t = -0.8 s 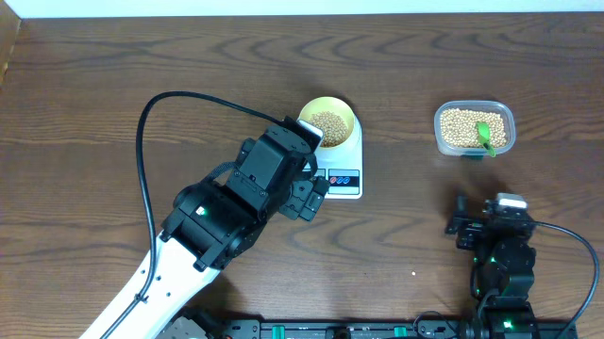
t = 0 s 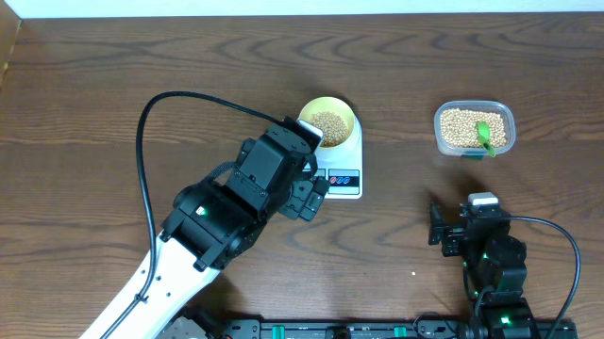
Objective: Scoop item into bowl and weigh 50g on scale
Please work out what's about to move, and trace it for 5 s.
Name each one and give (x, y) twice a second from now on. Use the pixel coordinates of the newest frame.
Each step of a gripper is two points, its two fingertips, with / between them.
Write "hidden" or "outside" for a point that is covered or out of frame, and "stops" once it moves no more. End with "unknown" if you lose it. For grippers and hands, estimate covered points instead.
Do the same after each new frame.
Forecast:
robot's left gripper: (274, 150)/(321, 178) (274, 150)/(321, 178) (274, 150)/(321, 178) (274, 150)/(321, 178) (274, 150)/(321, 178) (272, 154)/(318, 183) (139, 167)/(205, 172) (145, 190)/(204, 191) (194, 182)/(243, 197) (202, 186)/(248, 199) (180, 188)/(228, 191)
robot's right gripper: (432, 205)/(480, 200) (433, 199)/(482, 193) (441, 191)/(494, 186) stops

